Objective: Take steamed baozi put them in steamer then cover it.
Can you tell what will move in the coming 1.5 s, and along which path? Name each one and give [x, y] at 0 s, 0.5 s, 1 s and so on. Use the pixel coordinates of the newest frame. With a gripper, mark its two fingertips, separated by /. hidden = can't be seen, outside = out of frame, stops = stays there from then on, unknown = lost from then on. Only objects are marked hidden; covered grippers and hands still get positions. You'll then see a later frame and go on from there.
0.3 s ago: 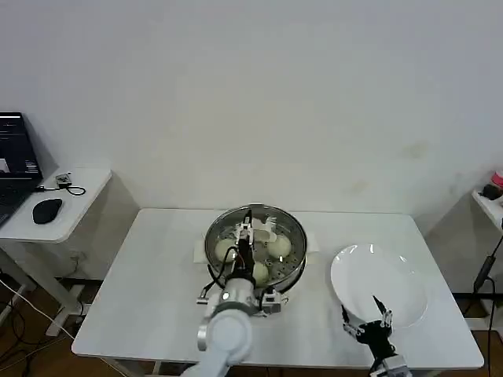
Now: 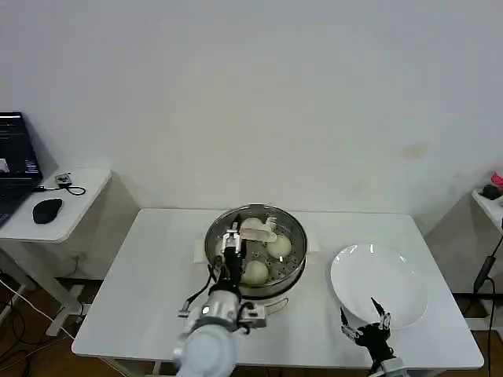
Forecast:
robot's left gripper: [248, 218]/[253, 238] [198, 226]/[222, 245] [132, 275]/[167, 278] [125, 300]/[159, 299]

